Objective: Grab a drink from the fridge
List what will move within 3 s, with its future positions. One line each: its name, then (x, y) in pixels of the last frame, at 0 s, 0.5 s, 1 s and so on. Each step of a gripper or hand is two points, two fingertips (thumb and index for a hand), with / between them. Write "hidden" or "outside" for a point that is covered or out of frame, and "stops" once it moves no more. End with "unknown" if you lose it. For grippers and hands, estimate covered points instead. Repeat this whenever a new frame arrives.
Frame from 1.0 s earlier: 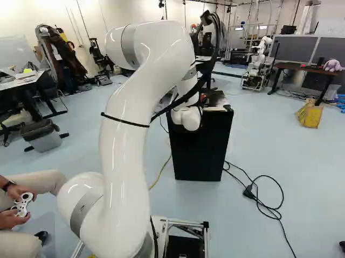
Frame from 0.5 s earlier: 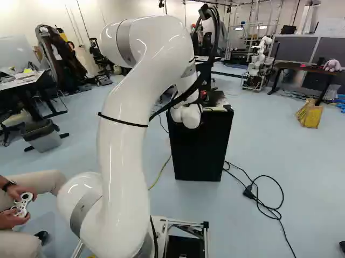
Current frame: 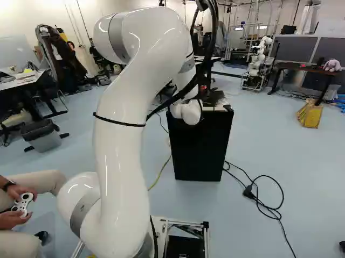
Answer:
red drink can: (202, 91) (201, 91) (196, 92) (187, 93) (176, 98) (166, 108) (162, 113)
white game controller: (22, 204) (23, 206) (19, 207) (11, 209) (1, 206) (3, 202) hidden
robot gripper: (197, 93)/(207, 94) (196, 93)/(207, 93) (191, 93)/(202, 94) (182, 95)/(193, 95) (170, 100)/(182, 100) (160, 109)/(173, 109) (155, 114)/(169, 115)
hand on the right: (20, 200)/(34, 200) (26, 201)/(34, 202) (24, 201)/(31, 203) (14, 205)/(22, 206) (3, 207)/(11, 209) (5, 201)/(12, 204) outside
hand on the left: (23, 213)/(31, 213) (24, 213)/(30, 216) (20, 213)/(25, 217) (10, 216)/(16, 220) outside outside outside

